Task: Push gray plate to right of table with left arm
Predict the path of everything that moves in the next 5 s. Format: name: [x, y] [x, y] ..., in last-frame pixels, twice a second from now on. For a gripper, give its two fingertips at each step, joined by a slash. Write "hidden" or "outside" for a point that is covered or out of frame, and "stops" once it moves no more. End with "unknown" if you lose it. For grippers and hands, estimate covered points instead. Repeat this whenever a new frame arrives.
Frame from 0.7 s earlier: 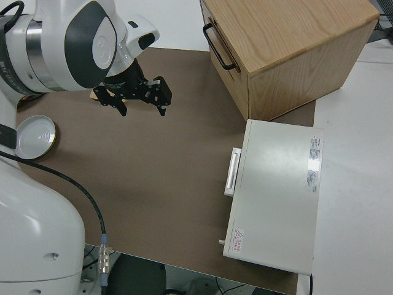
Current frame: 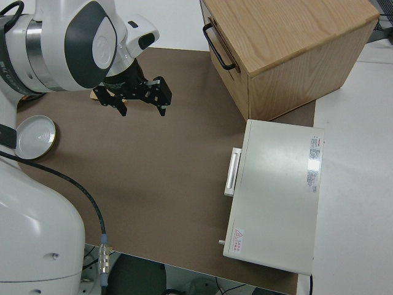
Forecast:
gray plate: [35, 137] [35, 137] [35, 137] [35, 137] [35, 137] [35, 137] [35, 137] [35, 137] [39, 138] [47, 141] [54, 143]
left gripper: outside outside outside outside outside [20, 136]/[9, 142] [21, 137]/[13, 141] [23, 139]/[19, 141] [27, 141]/[25, 141] [33, 142]/[30, 143] [39, 144]/[36, 145]

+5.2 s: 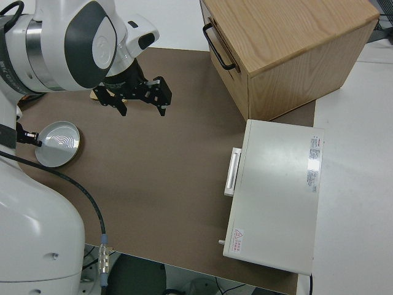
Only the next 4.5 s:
gray plate: [57, 144] [81, 149] [105, 154] [128, 159] [140, 161] stops
left gripper: [41, 145]/[39, 146] [64, 152]/[61, 153] [87, 158]/[84, 160] [109, 165]/[106, 167] [120, 167]/[117, 169] [121, 163]/[114, 165] [120, 160]/[111, 161] outside outside outside

